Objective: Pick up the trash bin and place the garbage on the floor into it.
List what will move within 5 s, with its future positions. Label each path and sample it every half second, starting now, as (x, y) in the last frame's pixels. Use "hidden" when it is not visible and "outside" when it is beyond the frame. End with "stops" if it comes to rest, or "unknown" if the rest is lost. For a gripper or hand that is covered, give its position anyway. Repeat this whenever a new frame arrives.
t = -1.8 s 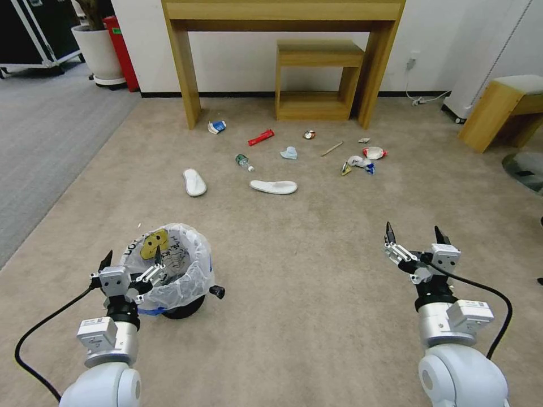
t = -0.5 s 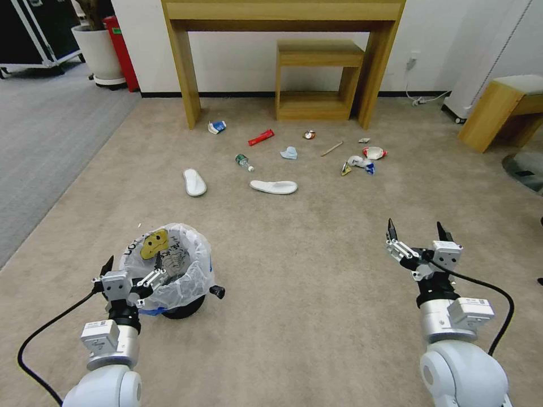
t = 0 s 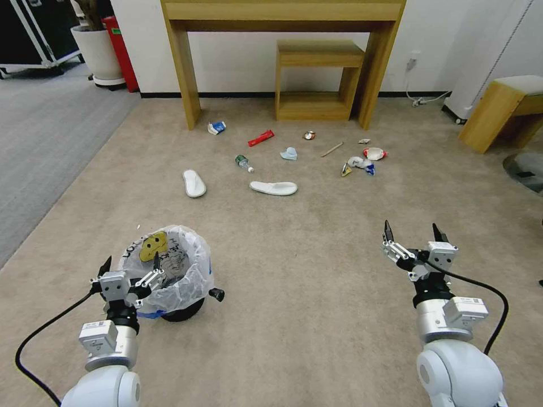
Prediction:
trash bin with white plastic liner: (168, 273) (165, 282) (162, 292) (160, 301) (168, 302) (185, 302) (189, 303) stops
white slipper: (194, 184) (194, 187) (193, 192) (192, 196) (195, 196) (205, 196) stops
robot's left gripper: (133, 263) (134, 263) (135, 264) (135, 265) (135, 266) (135, 267) (135, 269) (136, 269) (135, 268) (150, 279) (132, 298)

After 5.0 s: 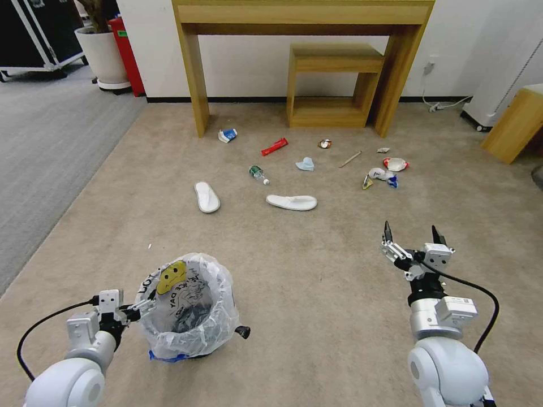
trash bin with white plastic liner: (188, 306) (188, 306) (188, 306) (187, 306) (193, 315) (186, 304) (180, 294) (179, 294) (182, 301) (188, 319) (188, 320)
robot's left gripper: (132, 298) (141, 307) (148, 308) (150, 307) (152, 310) (148, 310) (138, 288) (127, 280) (134, 286) (141, 301) (143, 299)

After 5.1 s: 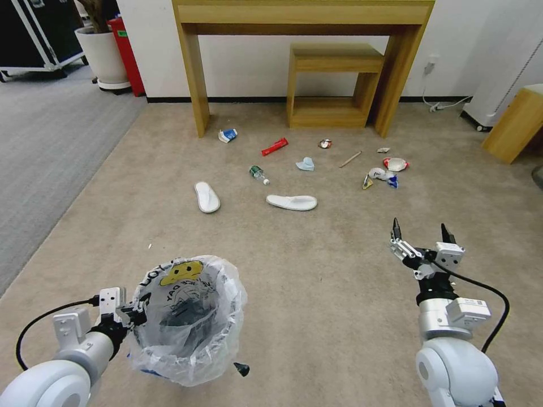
white slipper: (207, 198) (208, 198) (209, 198) (220, 198) (231, 198) (237, 200) (236, 208) (235, 215) (232, 229) (230, 246) (228, 264)

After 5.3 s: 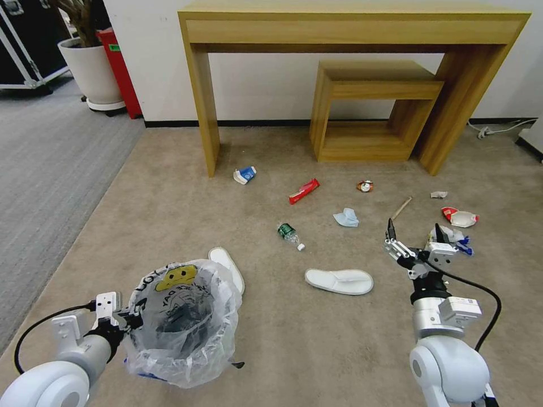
white slipper: (227, 273) (227, 273) (235, 273) (262, 274) (272, 274) (271, 276) (272, 282) (272, 297) stops
robot's left gripper: (139, 305) (139, 305) (139, 307) (139, 308) (139, 307) (138, 307) (138, 307) (138, 308) (138, 309) (136, 314) (134, 317)
robot's right gripper: (415, 231) (417, 231) (417, 232) (417, 232) (415, 231) (413, 231) (412, 232) (400, 236) (357, 270) (312, 301) (287, 300)

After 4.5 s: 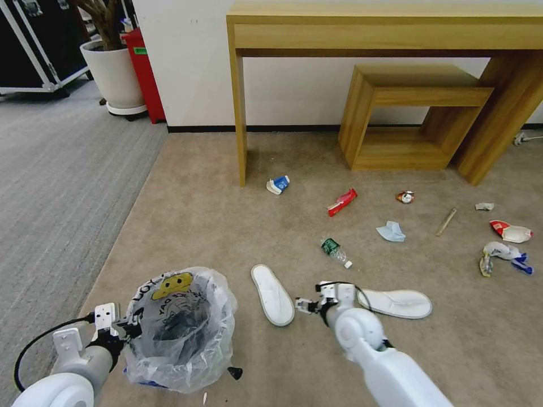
white slipper: (272, 296) (272, 296) (272, 296) (272, 296) (272, 295) (271, 275) (244, 238) (184, 225) (152, 263) (138, 296) (156, 310)
robot's right gripper: (312, 301) (287, 300) (283, 299) (279, 300) (276, 302) (276, 285) (265, 236) (211, 246) (176, 280) (168, 306) (177, 308)

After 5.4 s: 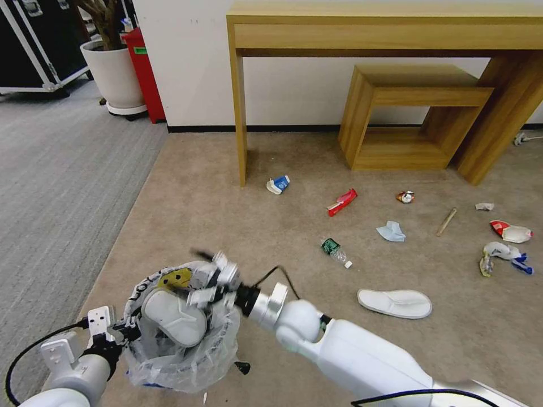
trash bin with white plastic liner: (182, 326) (181, 330) (179, 335) (178, 338) (179, 340) (179, 343) (179, 343) (180, 342) stops
white slipper: (174, 318) (174, 322) (171, 327) (170, 330) (172, 332) (172, 334) (173, 334) (173, 333) (172, 331) stops
robot's left gripper: (135, 314) (135, 316) (133, 321) stops
robot's right gripper: (186, 274) (258, 214) (338, 199) (363, 211) (365, 215) (365, 216) (366, 217) (366, 220) (372, 223) stops

